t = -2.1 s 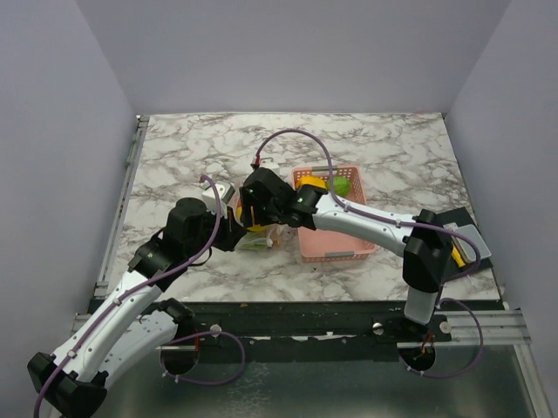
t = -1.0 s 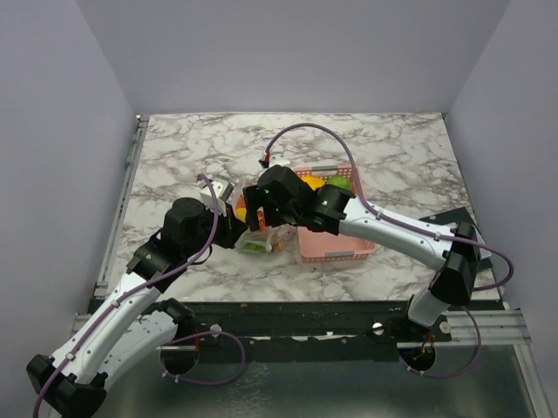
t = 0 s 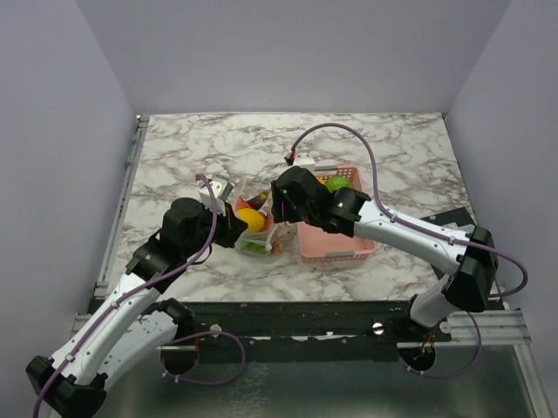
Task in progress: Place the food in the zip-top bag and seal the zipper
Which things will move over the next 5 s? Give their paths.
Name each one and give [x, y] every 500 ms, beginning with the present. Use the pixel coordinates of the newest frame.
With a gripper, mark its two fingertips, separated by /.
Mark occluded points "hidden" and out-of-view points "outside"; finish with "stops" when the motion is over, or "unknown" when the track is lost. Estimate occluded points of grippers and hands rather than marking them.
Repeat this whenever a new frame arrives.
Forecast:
robot's left gripper: [248, 224]/[248, 224] [248, 224]/[248, 224] [245, 220]/[245, 220] [243, 200]/[243, 200] [247, 199]/[247, 199] [241, 221]/[241, 221] [238, 203]/[238, 203] [241, 210]/[241, 210] [239, 213]/[239, 213] stops
robot's right gripper: [274, 209]/[294, 206] [276, 209]/[279, 209] [278, 204]/[278, 204] [277, 195]/[277, 195] [276, 198]/[276, 198] [278, 212]/[278, 212] [276, 206]/[276, 206] [270, 196]/[280, 195] [292, 182]/[315, 180] [326, 172]/[357, 175] [325, 179]/[354, 181]

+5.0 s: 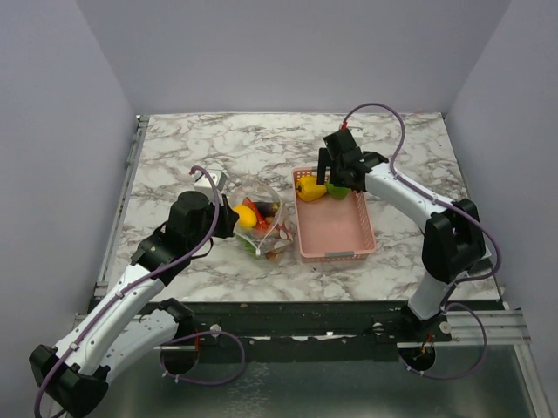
round green fruit: [338, 186] [338, 186] [338, 186] [336, 187] [337, 183] [321, 178] [280, 187] [257, 194] [254, 198] hidden hidden
robot's right gripper: [325, 179]/[354, 182] [327, 178]/[355, 181] [328, 183]/[350, 185] [331, 183]/[347, 185] [335, 176]/[352, 179] [318, 174]/[335, 174] [274, 189]/[291, 181] [251, 197]/[268, 187] [247, 196]/[265, 187] [247, 194]/[269, 184] [242, 195]/[268, 184]

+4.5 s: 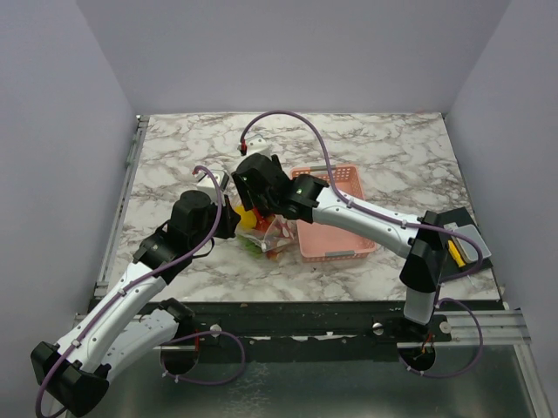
robot's right gripper: [247, 194]/[269, 184] [242, 195]/[268, 184] [251, 180]/[280, 171] [278, 185]/[311, 177] [304, 192]/[335, 187] [303, 189]/[331, 187] [302, 189]/[328, 189] stops

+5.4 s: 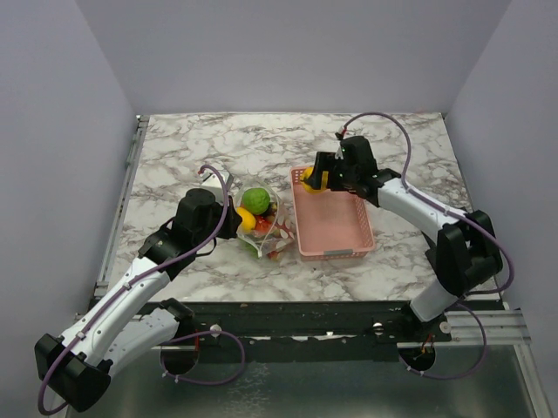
yellow bell pepper: [316, 179] [297, 184] [277, 191] [260, 205] [262, 215] [261, 217] [260, 219] [259, 221] [259, 224] stops
robot's right gripper: [311, 182]/[333, 182] [308, 184]/[331, 177] [276, 199]/[295, 181] [261, 215]/[279, 197] [261, 223]/[278, 206] [261, 229]/[279, 213] [257, 230]/[275, 213] [253, 227]/[270, 208] [253, 231]/[271, 209] [254, 222]/[276, 200] [259, 230]/[280, 216]

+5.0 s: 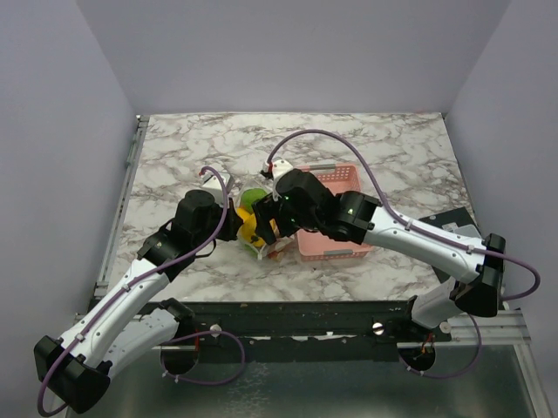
clear zip-top bag of food: [263, 221] [263, 221] [263, 221] [262, 221] [260, 221] [259, 224] [257, 227] [250, 230] [259, 226] [252, 236] [246, 237]
yellow lemon: [244, 219] [244, 219] [244, 219] [244, 219] [244, 222] [243, 226] [242, 230] [236, 234] [242, 232] [239, 245] [237, 246]
round green fruit: [254, 201] [254, 201] [254, 201] [254, 201] [254, 200] [252, 203] [251, 206] [243, 208] [244, 205] [233, 213] [223, 217]
robot's left gripper: [243, 220]/[243, 220] [243, 220]/[243, 220] [243, 220]/[243, 220] [245, 221]/[245, 221] [242, 206]/[242, 206] [244, 232]/[244, 232] [242, 223]/[242, 223] [240, 226]/[240, 226] [243, 228]/[243, 228] stops
robot's right gripper: [258, 230]/[279, 216] [276, 222]/[292, 217] [271, 212]/[283, 209] [276, 211]/[276, 211] [271, 197]/[271, 197] [274, 212]/[274, 212] [277, 209]/[277, 209] [272, 211]/[272, 211] [260, 205]/[260, 205] [248, 217]/[248, 217] [240, 217]/[240, 217]

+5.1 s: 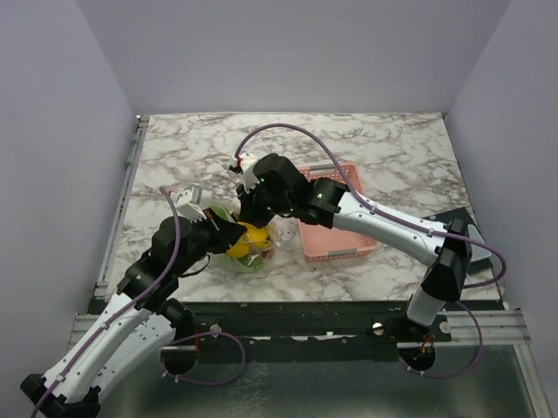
clear zip-top bag of food: [244, 237] [246, 234] [247, 230] [247, 228] [248, 228] [248, 228] [247, 228] [247, 229] [250, 239] [256, 256] [261, 270]
yellow lemon: [236, 246] [238, 244] [235, 238] [235, 236] [235, 235] [235, 235] [234, 235] [234, 236] [235, 246] [237, 263] [239, 276]
round green fruit: [221, 218] [226, 213] [230, 210] [234, 209] [234, 209] [235, 208] [234, 208] [233, 209] [234, 219] [236, 235] [238, 248]
yellow bell pepper: [255, 237] [256, 238] [256, 234] [255, 229] [256, 228] [257, 227] [257, 227] [256, 228] [256, 236] [256, 250] [256, 260]
robot's left gripper: [245, 225]/[245, 225] [240, 228]/[240, 228] [238, 227]/[238, 227] [237, 227]/[237, 227] [237, 227]/[237, 227] [237, 227]/[237, 227] [237, 227]/[237, 227] [237, 227]/[237, 227] [225, 223]/[235, 220] [214, 208]/[234, 210] [233, 209]/[249, 226]
robot's right gripper: [240, 219]/[240, 219] [242, 223]/[242, 223] [239, 226]/[249, 214] [260, 232]/[274, 217] [276, 260]/[287, 244] [271, 264]/[278, 249] [263, 253]/[270, 240] [265, 245]/[265, 245] [264, 237]/[264, 237] [260, 244]/[260, 244] [263, 257]/[263, 256]

